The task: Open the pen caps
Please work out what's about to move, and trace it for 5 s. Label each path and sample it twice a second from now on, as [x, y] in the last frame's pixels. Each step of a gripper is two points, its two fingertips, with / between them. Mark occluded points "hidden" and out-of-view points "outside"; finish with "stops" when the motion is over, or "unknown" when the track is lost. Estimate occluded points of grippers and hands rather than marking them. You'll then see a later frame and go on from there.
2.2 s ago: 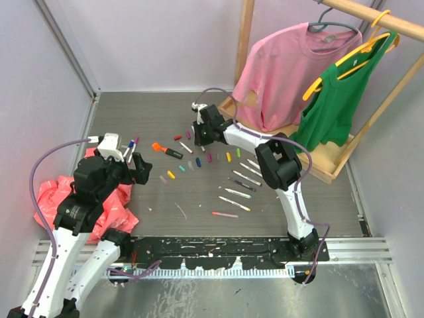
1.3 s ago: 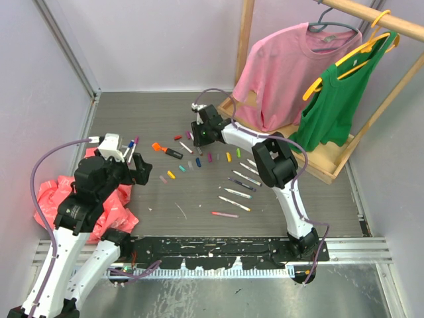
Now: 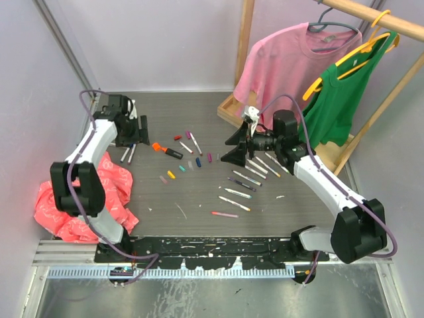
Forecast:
white pen with magenta tip: [132, 152] [132, 152] [133, 152] [134, 151] [140, 148] [152, 129] [186, 148] [208, 157] [218, 162] stops
magenta pen cap: hidden hidden hidden hidden hidden [152, 111] [183, 132] [204, 142] [215, 147] stops
robot's left gripper: [131, 146]/[149, 143] [131, 153]/[141, 152] [133, 157]/[137, 156] [135, 157]/[137, 156] [140, 155]/[142, 155] [151, 135]/[152, 134] [190, 155]/[191, 155] [213, 164]/[214, 164] [221, 167]/[222, 167] [221, 166]/[223, 167] [207, 160]/[220, 172]
robot's right gripper: [221, 158]/[225, 143] [221, 160]/[224, 146] [221, 161]/[223, 147] [221, 161]/[224, 147] [221, 161]/[223, 148] [220, 159]/[222, 147] [223, 159]/[224, 145] [222, 158]/[222, 145] [217, 160]/[218, 151] [214, 161]/[214, 159] [215, 163]/[215, 161]

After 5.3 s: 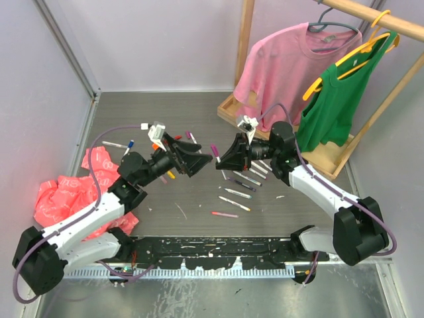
white pen with magenta tip: [220, 164] [220, 164] [217, 162] [217, 160] [220, 158] [222, 158] [222, 158] [222, 158] [222, 158] [222, 152] [218, 139]
magenta pen cap: [215, 150] [213, 147] [197, 115] [189, 100] [194, 111] [192, 121] [197, 124] [198, 130] stops
robot's left gripper: [202, 147]/[212, 156] [219, 149]/[221, 151] [217, 144]/[217, 145] [184, 82]/[185, 82] [195, 109]/[195, 109] [192, 122]/[193, 121] [197, 125]/[197, 124] [196, 131]/[199, 129] [196, 129]/[200, 127] [173, 131]/[179, 129] [142, 158]/[163, 155]
robot's right gripper: [216, 166]/[216, 164] [216, 167]/[216, 165] [214, 164]/[214, 162] [213, 166]/[213, 164] [217, 162]/[217, 160] [219, 161]/[219, 159] [219, 161]/[219, 159] [219, 161]/[220, 159] [220, 160]/[220, 158] [221, 155]/[222, 153] [217, 142]/[219, 141]

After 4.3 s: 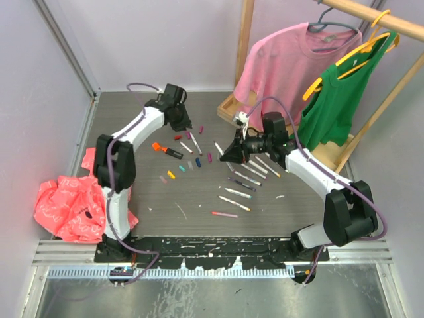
white pen with magenta tip: [223, 156] [219, 143] [215, 131] [211, 132] [208, 138] [203, 139] stops
robot's left gripper: [186, 129]/[191, 127] [144, 153]/[165, 150] [136, 152]/[158, 153] [130, 164]/[153, 166] [128, 164]/[152, 166] [128, 164]/[152, 166] [128, 163]/[151, 162] [127, 144]/[148, 139] [120, 150]/[142, 146] [122, 153]/[139, 150] [123, 154]/[135, 151]
robot's right gripper: [221, 158]/[221, 156] [220, 146]/[222, 145] [212, 130]/[214, 129] [207, 129]/[209, 129] [206, 135]/[210, 135] [205, 136]/[209, 135] [206, 141]/[209, 139] [220, 157]/[221, 152] stops

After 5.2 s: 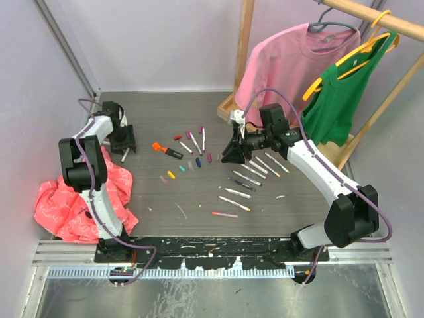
white marker with blue tip: [127, 153] [129, 152] [136, 151] [145, 142] [171, 150] [202, 164] [209, 158] [217, 154] [220, 153] [222, 156] [221, 158]
blue marker cap: hidden hidden hidden [144, 127] [166, 137] [197, 152] [203, 146] [211, 142] [215, 142] stops
robot's left gripper: [124, 154]/[135, 151] [130, 155]/[134, 154] [136, 154]/[137, 154] [144, 136]/[145, 136] [183, 158]/[183, 158] [203, 166]/[204, 166] [209, 160]/[209, 160] [220, 156]/[221, 156] [221, 155]/[225, 157] [197, 138]/[209, 140] [212, 146]/[219, 146]
robot's right gripper: [222, 160]/[222, 154] [222, 161]/[223, 155] [222, 161]/[223, 155] [229, 159]/[229, 153] [232, 167]/[231, 154] [229, 166]/[228, 155] [224, 169]/[224, 158] [218, 167]/[220, 159] [219, 164]/[220, 163] stops

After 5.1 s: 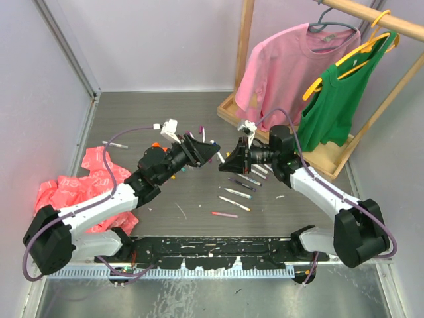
white marker with blue tip: [221, 158] [221, 158] [222, 160] [224, 163] [222, 163] [221, 162] [228, 159] [232, 156] [232, 156] [232, 156] [227, 146]
blue marker cap: [214, 145] [215, 146] [216, 148] [217, 150] [205, 119] [194, 90] [203, 111] [210, 127] stops
robot's left gripper: [212, 146]/[219, 146] [217, 145]/[218, 145] [219, 148]/[220, 148] [220, 149]/[221, 149] [217, 130]/[218, 130] [193, 85]/[194, 84] [205, 116]/[206, 116] [212, 123]/[213, 123] [210, 130]/[213, 129] [209, 129]/[214, 127] [177, 135]/[190, 135]
robot's right gripper: [219, 167]/[219, 166] [219, 168]/[219, 167] [218, 169]/[219, 163] [219, 166]/[219, 165] [216, 149]/[216, 148] [215, 165]/[216, 164] [225, 158]/[226, 157] [227, 157]/[228, 156] [227, 156]/[228, 155] [227, 157]/[228, 157] [224, 147]/[226, 146]

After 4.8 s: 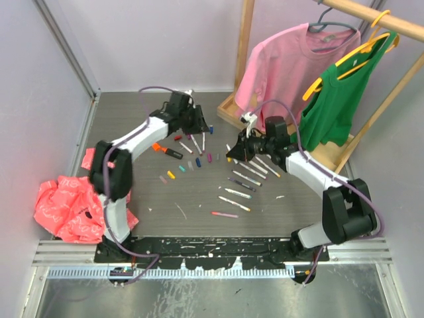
white marker with blue tip: [232, 154] [222, 137] [217, 137] stops
white pen with grey cap: hidden [115, 144] [115, 144] [115, 144] hidden hidden [115, 144] [115, 144] [116, 144] [122, 144] [133, 148]
robot's left gripper: [201, 131]/[208, 130] [156, 158]/[175, 158] [148, 158]/[168, 158] [146, 160]/[167, 158] [136, 162]/[155, 154] [123, 157]/[136, 141] [117, 144]/[128, 131] [119, 148]/[129, 136] [121, 149]/[125, 144] [131, 148]/[132, 147] [143, 160]/[147, 156]
robot's right gripper: [228, 154]/[229, 153] [219, 139]/[220, 138] [215, 136]/[218, 135] [213, 136]/[219, 136] [217, 132]/[223, 130] [221, 156]/[223, 151] [221, 161]/[223, 157] stops

